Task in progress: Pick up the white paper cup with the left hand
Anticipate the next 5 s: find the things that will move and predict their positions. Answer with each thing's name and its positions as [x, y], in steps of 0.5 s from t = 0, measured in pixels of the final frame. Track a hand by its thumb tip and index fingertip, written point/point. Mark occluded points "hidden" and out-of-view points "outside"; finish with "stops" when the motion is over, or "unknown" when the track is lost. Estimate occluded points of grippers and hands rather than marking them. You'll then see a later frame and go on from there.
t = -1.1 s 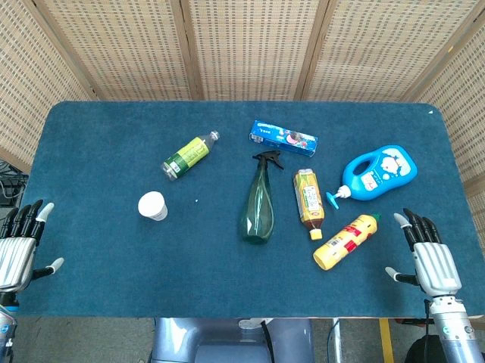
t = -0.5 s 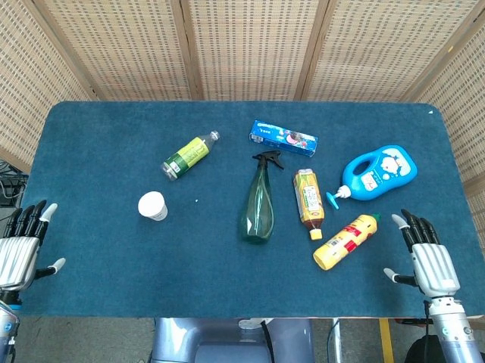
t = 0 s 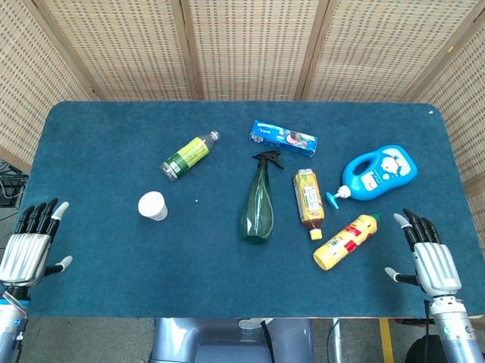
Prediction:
white paper cup: [153, 206] [153, 206] [153, 206] [153, 206] [153, 206] [153, 205] [164, 204] [165, 210] [163, 215] stops
left robot hand: [70, 258]/[67, 203] [94, 235]/[105, 190] [123, 221]/[138, 186] [151, 216]/[161, 190] [154, 217]/[164, 192] [153, 216]/[163, 192] [156, 216]/[161, 191] [156, 222]/[159, 198] [151, 225]/[155, 195] [144, 225]/[148, 188] [147, 228]/[152, 191]
right robot hand: [386, 269]/[395, 216] [386, 267]/[397, 213] [390, 263]/[404, 209] [396, 259]/[414, 204] [397, 257]/[419, 203] [398, 257]/[421, 201] [396, 258]/[420, 202] [394, 258]/[416, 202] [393, 258]/[415, 202] stops

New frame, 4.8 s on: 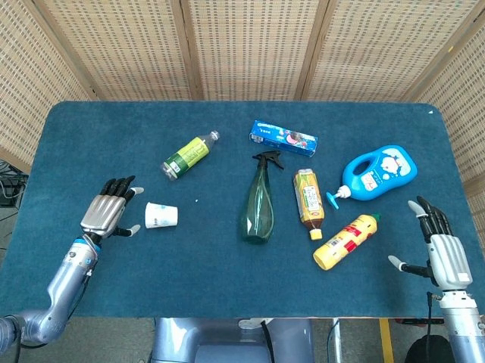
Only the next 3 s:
white paper cup: [161, 216] [161, 216] [161, 216] [160, 217] [165, 208] [169, 203] [171, 212]
left robot hand: [139, 227]/[142, 190] [158, 230]/[167, 194] [166, 233]/[176, 200] [164, 231]/[175, 204] [169, 221]/[176, 195] [175, 215]/[176, 188] [180, 221]/[175, 197]
right robot hand: [390, 257]/[410, 202] [392, 256]/[414, 200] [397, 253]/[422, 198] [403, 250]/[432, 195] [399, 251]/[426, 196] [394, 253]/[419, 198] [393, 253]/[417, 198]

